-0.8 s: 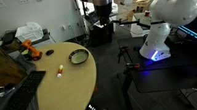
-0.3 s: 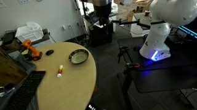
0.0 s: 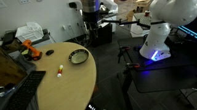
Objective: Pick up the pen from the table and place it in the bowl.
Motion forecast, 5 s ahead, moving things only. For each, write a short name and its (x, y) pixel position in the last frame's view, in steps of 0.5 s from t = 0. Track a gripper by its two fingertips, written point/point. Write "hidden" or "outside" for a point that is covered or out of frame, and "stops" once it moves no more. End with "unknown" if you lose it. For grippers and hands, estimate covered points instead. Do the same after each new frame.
red and yellow glue pen with white ends: (60, 71) (60, 71) (60, 71) (60, 71) (60, 71) (60, 71) (60, 71) (60, 71) (59, 69) (58, 67) (57, 65)
gripper: (88, 29)/(97, 38) (63, 43)/(73, 49) (53, 57)/(64, 59) (54, 66)/(65, 65) (55, 69)/(65, 68) (55, 69)/(65, 69) (55, 70)/(65, 69) (55, 70)/(65, 70) (57, 72)/(64, 71) (58, 72)/(61, 71) (55, 67)/(59, 67)

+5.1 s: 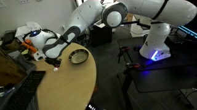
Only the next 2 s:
red and yellow glue pen with white ends: (57, 65) (64, 60) (70, 57) (76, 57) (80, 57)
gripper: (55, 66)/(59, 66) (61, 61)/(64, 62) (67, 57)/(70, 58) (74, 57)/(76, 58) (79, 56)/(82, 58)

